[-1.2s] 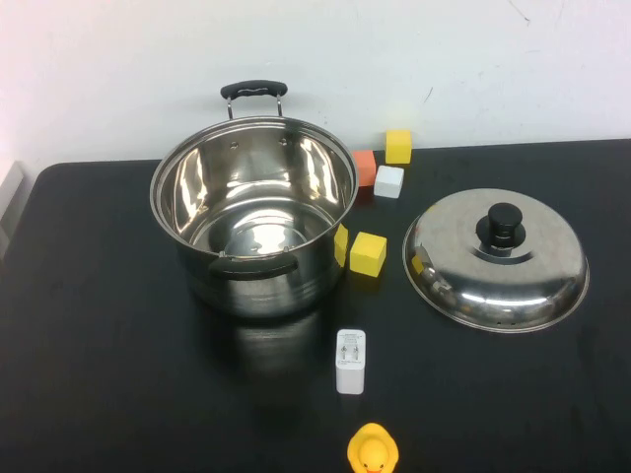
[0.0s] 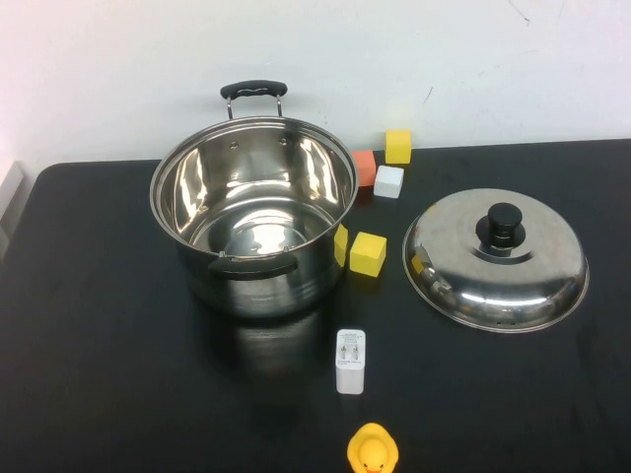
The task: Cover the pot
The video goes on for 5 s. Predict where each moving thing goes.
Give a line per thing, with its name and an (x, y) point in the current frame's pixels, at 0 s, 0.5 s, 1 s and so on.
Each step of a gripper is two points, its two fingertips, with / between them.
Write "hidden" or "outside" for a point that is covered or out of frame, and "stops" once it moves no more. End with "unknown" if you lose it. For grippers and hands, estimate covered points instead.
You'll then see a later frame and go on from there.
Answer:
steel pot lid with black knob: (496, 260) (496, 260) (496, 260) (496, 260) (496, 260) (496, 260) (496, 260) (492, 251) (471, 205) (451, 159) (263, 156)
robot's right gripper: outside outside outside outside outside (541, 176)/(613, 159) (487, 189)/(546, 173) (482, 209)/(517, 200) (494, 196)/(522, 189) (415, 86)/(448, 73) (231, 90)/(260, 76)

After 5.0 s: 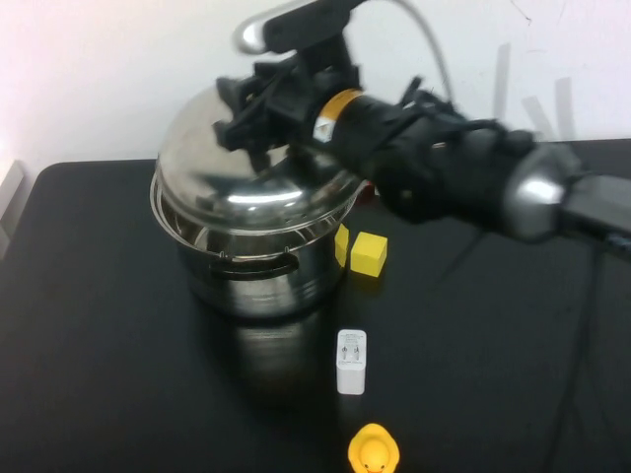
steel pot lid with black knob: (263, 156) (256, 178) (254, 180) stops
robot's right gripper: (231, 90)/(260, 76) (214, 116)/(240, 100) (214, 121)/(240, 107) (212, 128)/(248, 111) (251, 84)/(259, 81) (434, 138)/(435, 137) outside outside outside outside outside

